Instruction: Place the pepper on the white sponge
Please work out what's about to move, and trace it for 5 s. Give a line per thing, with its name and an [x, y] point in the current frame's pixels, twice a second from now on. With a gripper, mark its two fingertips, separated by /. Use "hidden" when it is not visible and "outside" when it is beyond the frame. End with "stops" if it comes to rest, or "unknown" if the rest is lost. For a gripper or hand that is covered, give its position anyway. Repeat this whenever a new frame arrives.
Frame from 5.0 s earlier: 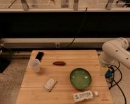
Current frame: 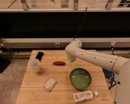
robot's right gripper: [73, 69]/[67, 58] [72, 70]/[66, 59] [71, 70]/[65, 60] [71, 71]/[65, 61] [72, 72]/[66, 62] [72, 72]/[66, 63] [72, 72]/[66, 64] [72, 72]/[66, 64] [71, 71]/[66, 65] [71, 72]/[65, 65] [70, 71]/[65, 65]

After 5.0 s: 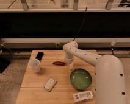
dark red pepper: [59, 64] [59, 64] [58, 63] [58, 63] [58, 63] [57, 63] [57, 63] [57, 62] [56, 62] stops
robot's right gripper: [70, 71]/[65, 65] [69, 71]/[65, 66] [71, 72]/[64, 64] [70, 71]/[64, 65] [69, 71]/[64, 66] [67, 69]/[65, 67] [66, 69]/[64, 66] [66, 69]/[62, 66] [67, 70]/[62, 66] [69, 72]/[61, 65] [69, 72]/[61, 65]

